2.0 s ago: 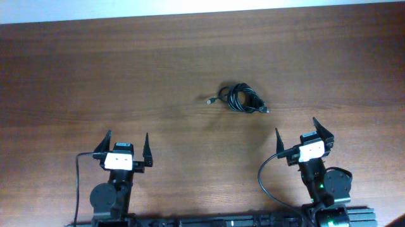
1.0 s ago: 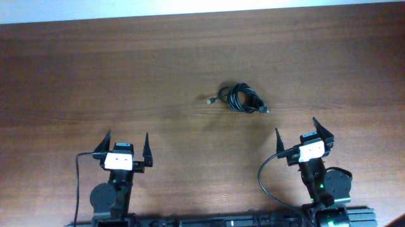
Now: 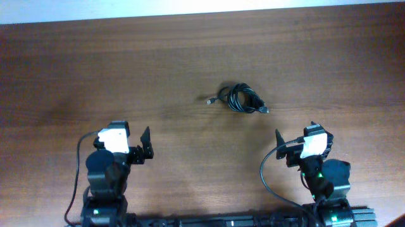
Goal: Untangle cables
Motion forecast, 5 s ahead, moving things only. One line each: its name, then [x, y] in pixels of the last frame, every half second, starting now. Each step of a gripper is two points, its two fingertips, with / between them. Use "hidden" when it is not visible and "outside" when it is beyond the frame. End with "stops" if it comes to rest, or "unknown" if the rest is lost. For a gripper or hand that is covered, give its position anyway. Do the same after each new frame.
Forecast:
black cable with slim gold plug: [242, 98] [242, 98] [242, 98] [241, 101] [237, 112] [234, 122] [236, 123] [238, 122] [238, 118] [229, 115] [223, 113]
black cable with silver plugs: [239, 98] [239, 98] [239, 98] [238, 101] [235, 113] [233, 123] [235, 124] [236, 123] [236, 120] [228, 115] [221, 112]
black cable with gold USB plug: [242, 98] [242, 98] [242, 98] [241, 100] [237, 111] [234, 121] [236, 122] [238, 121] [238, 117] [227, 112] [220, 110]
robot's left gripper: [115, 129]/[148, 129] [120, 118]/[150, 116] [142, 68]/[171, 70] [222, 83]/[243, 93] [235, 102]/[238, 103] [224, 115]/[227, 116] [229, 117]/[232, 118] [229, 115]/[232, 116] [233, 110]/[234, 110] [217, 111]/[218, 111] [211, 107]/[212, 107]
robot's right gripper: [277, 130]/[309, 123] [275, 118]/[306, 111] [271, 112]/[301, 105] [292, 113]/[327, 117] [288, 112]/[322, 116] [245, 119]/[261, 119] [246, 116]/[254, 116] [249, 117]/[252, 117] [251, 120]/[251, 120] [260, 121]/[260, 121] [254, 113]/[267, 115]

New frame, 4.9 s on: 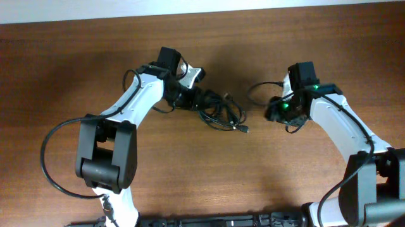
black cable with slim gold plug: [223, 113] [224, 113] [226, 113] [228, 113] [231, 118] [238, 123] [226, 112] [219, 117] [174, 87] [201, 105] [205, 110]
black cable with silver plugs: [221, 112] [223, 112] [224, 112] [226, 112] [225, 113] [225, 110] [207, 91] [200, 89] [169, 70] [192, 87] [190, 89]
black cable with gold USB plug: [220, 110] [221, 110] [223, 109] [224, 109] [224, 110] [225, 108] [209, 89] [202, 88] [170, 70] [191, 86] [191, 88]
robot's left gripper: [204, 107]/[206, 107] [210, 107]/[211, 108] [214, 107]/[215, 107] [216, 107]/[216, 107] [216, 108]/[217, 108] [215, 104]/[216, 105] [203, 90]/[204, 90] [173, 82]/[173, 82] [153, 75]/[155, 75] [177, 76]/[199, 83] [138, 72]/[160, 68]
robot's right gripper: [266, 116]/[280, 119] [242, 112]/[251, 111] [242, 111]/[251, 111] [241, 115]/[243, 114] [275, 122]/[277, 122] [243, 115]/[257, 116] [268, 118]/[286, 123] [259, 116]/[282, 121] [252, 118]/[275, 122] [255, 118]/[278, 122] [255, 118]/[278, 122]

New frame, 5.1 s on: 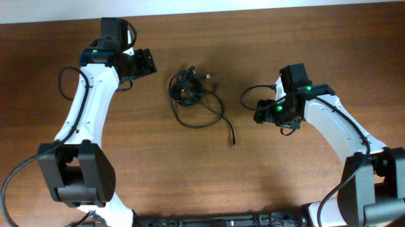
black cable with slim gold plug: [204, 109] [204, 109] [204, 110] [201, 112] [196, 117] [200, 119] [212, 124] [225, 122] [228, 122] [226, 122] [228, 110]
black cable with silver plugs: [188, 88] [188, 88] [189, 90] [188, 90] [189, 92] [200, 97] [218, 102] [234, 104] [240, 102] [239, 101] [233, 110]
black cable with gold USB plug: [189, 87] [189, 87] [190, 88] [189, 88] [190, 89] [201, 93] [219, 99] [236, 100] [242, 96] [240, 96] [224, 102]
robot's left gripper: [130, 74]/[153, 66] [168, 88]/[191, 82] [164, 101]/[189, 97] [172, 97]/[195, 97] [164, 104]/[184, 105] [175, 109]/[175, 109] [196, 104]/[196, 105] [222, 103]/[222, 103] [226, 101]/[226, 101] [217, 99]/[217, 99] [197, 78]/[209, 82]
robot's right gripper: [255, 118]/[278, 122] [255, 118]/[278, 122] [255, 118]/[278, 122] [255, 118]/[278, 122] [255, 118]/[278, 122] [255, 118]/[278, 123] [233, 111]/[256, 113] [236, 109]/[259, 113] [253, 110]/[253, 110] [244, 104]/[258, 106] [237, 124]/[239, 124]

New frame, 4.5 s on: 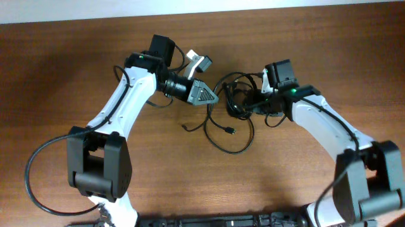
black cable with slim gold plug: [226, 122] [228, 110] [230, 99] [230, 94] [229, 93] [229, 93] [229, 93] [229, 91] [223, 88] [214, 85] [207, 74]
black cable with silver plugs: [239, 101] [233, 110] [226, 119] [223, 123] [223, 122] [223, 122] [223, 122] [222, 122] [216, 120] [202, 116] [194, 106]
black cable with gold USB plug: [240, 96] [224, 102] [209, 107] [201, 108] [199, 108] [199, 109] [199, 109] [200, 110] [195, 108] [190, 99] [184, 84]
robot's left gripper: [217, 99]/[217, 99] [197, 78]/[209, 82] [197, 101]/[215, 109] [200, 106]/[218, 117] [205, 106]/[221, 119] [208, 114]/[221, 124] [215, 114]/[225, 122] [215, 112]/[225, 120] [212, 113]/[212, 113] [182, 99]/[182, 99] [164, 10]/[164, 10]
robot's right gripper: [244, 104]/[258, 106] [237, 124]/[239, 124] [227, 112]/[231, 113] [231, 110]/[231, 110] [230, 110]/[230, 110] [230, 111]/[230, 111] [230, 111]/[230, 111] [230, 111]/[230, 111] [233, 114]/[234, 114] [265, 78]/[272, 81] [279, 95]/[291, 99]

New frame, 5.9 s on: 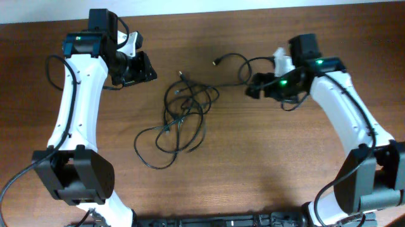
black cable with slim gold plug: [211, 91] [208, 93] [206, 95] [206, 96] [210, 92] [222, 68] [225, 63] [225, 63] [248, 65] [276, 68] [304, 70]
black cable with silver plugs: [177, 123] [175, 124] [173, 124] [172, 125] [181, 119] [213, 95] [220, 90] [220, 90] [206, 90] [188, 90] [171, 90]
black cable with gold USB plug: [185, 110] [184, 110] [182, 110] [181, 111] [188, 106] [214, 82] [219, 78] [219, 78] [210, 75] [199, 72] [188, 69]
robot's left gripper: [147, 79]/[156, 76] [139, 81]/[156, 77] [139, 82]/[156, 78] [129, 82]/[146, 79] [127, 83]/[145, 80] [155, 85]/[176, 82] [206, 81]/[223, 89] [193, 70]/[215, 80] [211, 83]/[211, 83] [156, 82]/[156, 82] [125, 80]/[125, 80]
robot's right gripper: [250, 93]/[275, 97] [197, 117]/[221, 110] [182, 100]/[204, 93] [175, 116]/[192, 105] [215, 98]/[215, 98] [215, 27]/[215, 27] [215, 26]/[215, 26] [220, 26]/[220, 26] [230, 28]/[230, 28] [321, 48]/[321, 48] [387, 68]/[387, 68]

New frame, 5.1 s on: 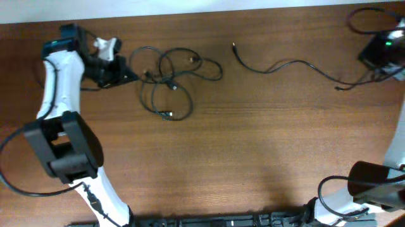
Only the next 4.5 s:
black cable with slim gold plug: [310, 71] [303, 78] [296, 86] [289, 93] [299, 101] [368, 97] [365, 100] stops
black cable with silver plugs: [167, 90] [174, 93] [180, 95] [187, 98] [189, 98] [192, 99] [204, 99] [209, 100] [210, 100] [207, 90]
black cable with gold USB plug: [186, 68] [192, 68] [198, 68] [204, 68] [206, 68] [208, 68] [215, 68] [218, 67] [218, 67] [221, 69]
robot's left gripper: [137, 78]/[137, 78] [164, 84]/[164, 84] [164, 86]/[164, 86] [169, 87]/[169, 87] [171, 87]/[171, 87] [171, 87]/[171, 87] [194, 85]/[196, 85] [120, 76]/[152, 74] [108, 79]/[141, 74] [111, 79]/[143, 74]
robot's right gripper: [366, 62]/[366, 62] [295, 63]/[319, 62] [286, 55]/[301, 62] [285, 64]/[297, 71] [321, 73]/[321, 73] [379, 58]/outside [341, 56]/[367, 71] [244, 83]/[275, 79] [186, 116]/[207, 105] [210, 107]/[210, 106]

